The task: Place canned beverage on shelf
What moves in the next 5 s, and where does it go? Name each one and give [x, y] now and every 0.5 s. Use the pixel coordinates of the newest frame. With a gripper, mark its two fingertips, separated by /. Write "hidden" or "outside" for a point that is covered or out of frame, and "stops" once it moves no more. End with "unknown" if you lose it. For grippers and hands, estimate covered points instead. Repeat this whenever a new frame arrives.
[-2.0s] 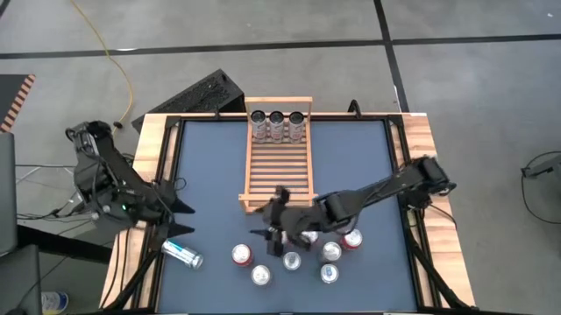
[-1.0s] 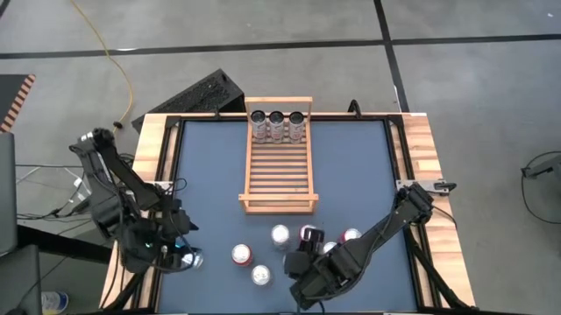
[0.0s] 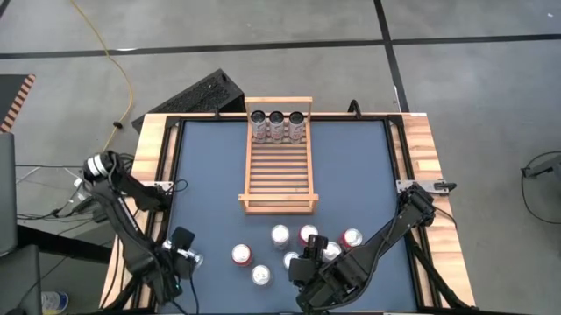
slim silver and blue can: [181, 254] [184, 250] [193, 245] [221, 228] [235, 205] [227, 185] [229, 204] [229, 213] [233, 218] stops
robot's left gripper: [186, 250]/[177, 266] [183, 245]/[177, 260] [187, 242]/[184, 255] [217, 231]/[221, 243] [236, 194]/[237, 206] [240, 187]/[236, 203] [238, 200]/[231, 220] [241, 208]/[234, 230] [246, 215]/[239, 238] stops
robot's right gripper: [297, 277]/[300, 259] [295, 278]/[298, 259] [295, 278]/[298, 259] [286, 268]/[289, 250] [281, 266]/[286, 247] [274, 231]/[287, 218] [259, 241]/[271, 218] [247, 250]/[254, 223] [241, 238]/[249, 212] [238, 235]/[244, 209] [240, 228]/[243, 213]

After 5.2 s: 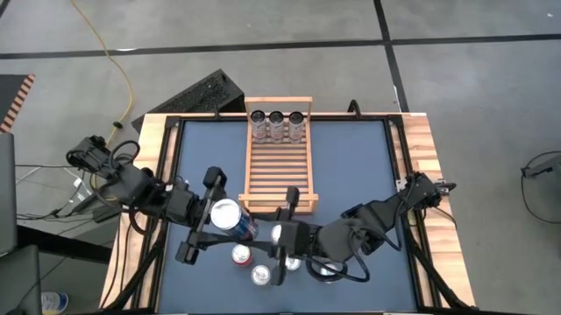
slim silver and blue can: [235, 220] [245, 211] [269, 187] [270, 195] [265, 211] [265, 221] [266, 231] stops
robot's left gripper: [247, 213]/[239, 239] [240, 197]/[235, 227] [228, 181]/[227, 207] [223, 189]/[222, 213] [221, 188]/[220, 213] [227, 207]/[227, 230] [242, 217]/[241, 239] [260, 231]/[257, 247] [265, 232]/[263, 244] [269, 245]/[266, 257] [269, 246]/[266, 254]
robot's right gripper: [240, 228]/[244, 214] [248, 221]/[253, 208] [292, 182]/[297, 174] [286, 183]/[282, 180] [273, 199]/[266, 199] [276, 206]/[270, 207] [278, 217]/[272, 219] [279, 222]/[273, 224] [278, 220]/[272, 222] stops

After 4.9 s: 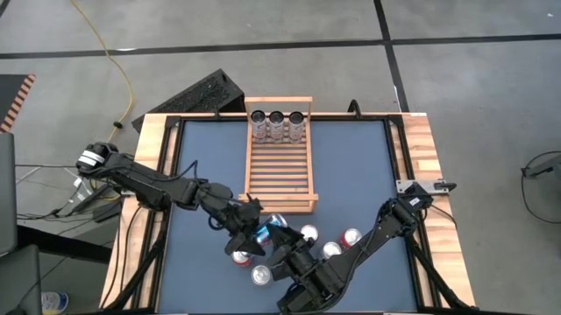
slim silver and blue can: [264, 234] [265, 237] [266, 235] [265, 223] [266, 218] [262, 216] [259, 215] [250, 209] [247, 201] [249, 198] [250, 204]
robot's left gripper: [269, 246]/[265, 255] [267, 249]/[262, 259] [267, 249]/[261, 258] [269, 217]/[266, 231] [269, 217]/[266, 233] [269, 217]/[266, 232] [270, 217]/[265, 234] [260, 209]/[255, 226] [259, 201]/[255, 218] stops
robot's right gripper: [277, 221]/[269, 222] [280, 226]/[275, 224] [288, 229]/[290, 221] [302, 237]/[308, 215] [276, 233]/[277, 210] [278, 228]/[277, 202] [294, 223]/[299, 197] [287, 217]/[290, 191] [283, 206]/[282, 181] [260, 217]/[260, 187] [248, 217]/[250, 186]

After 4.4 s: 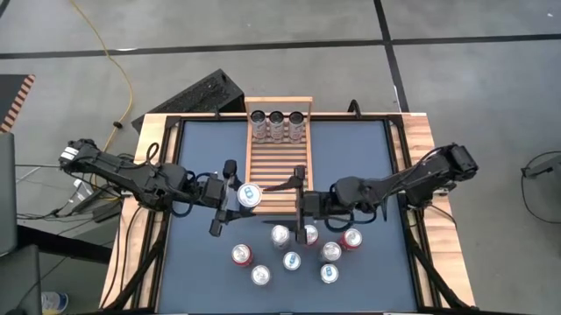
slim silver and blue can: [249, 197] [250, 203] [251, 209] [252, 214] [250, 213] [251, 213] [251, 213] [250, 213] [249, 213] [249, 213] [248, 207]
robot's left gripper: [260, 195]/[257, 213] [260, 195]/[257, 213] [257, 212]/[249, 229] [264, 215]/[255, 231] [264, 214]/[255, 230] [264, 213]/[256, 229] [264, 213]/[255, 229] [261, 213]/[249, 234] [232, 179]/[231, 200] [235, 177]/[232, 202] [231, 173]/[231, 200]
robot's right gripper: [264, 217]/[264, 189] [248, 218]/[249, 186] [250, 228]/[247, 195] [249, 227]/[247, 194] [249, 225]/[247, 198] [249, 223]/[247, 200] [249, 217]/[247, 205] [249, 218]/[248, 206] [250, 220]/[248, 208] [251, 218]/[250, 206] [250, 213]/[250, 202]

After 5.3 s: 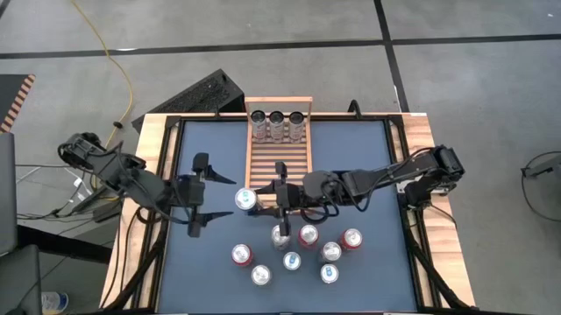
slim silver and blue can: [249, 201] [246, 201] [246, 199] [247, 200] [248, 200] [249, 200] [249, 181] [248, 158] [247, 142] [252, 144] [254, 144]
robot's left gripper: [237, 183]/[235, 211] [240, 183]/[239, 210] [243, 181]/[242, 207] [247, 186]/[245, 211] [249, 189]/[247, 212] [249, 192]/[247, 210] [245, 187]/[243, 205] [248, 153]/[246, 170] [248, 124]/[247, 137] [254, 134]/[251, 145] [259, 133]/[256, 144]
robot's right gripper: [250, 207]/[250, 196] [247, 207]/[247, 197] [246, 205]/[247, 194] [247, 205]/[247, 195] [248, 206]/[248, 196] [249, 207]/[249, 196] [256, 211]/[257, 190] [299, 202]/[301, 179] [316, 196]/[320, 174] [313, 198]/[317, 177] [309, 202]/[314, 181]

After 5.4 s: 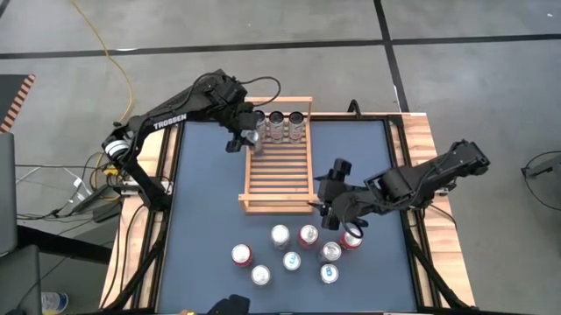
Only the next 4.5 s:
robot's left gripper: [258, 133]/[255, 145] [258, 134]/[255, 146] [257, 135]/[254, 147] [256, 132]/[254, 146] [255, 130]/[253, 145] [251, 126]/[249, 140] [250, 145]/[245, 161] [254, 200]/[243, 219] [253, 224]/[243, 245] [245, 241]/[234, 262]
robot's right gripper: [309, 202]/[314, 181] [309, 202]/[314, 181] [309, 202]/[314, 181] [309, 202]/[314, 181] [309, 202]/[314, 181] [310, 202]/[314, 181] [318, 214]/[322, 193] [320, 248]/[323, 227] [298, 264]/[296, 242] [292, 272]/[286, 251]

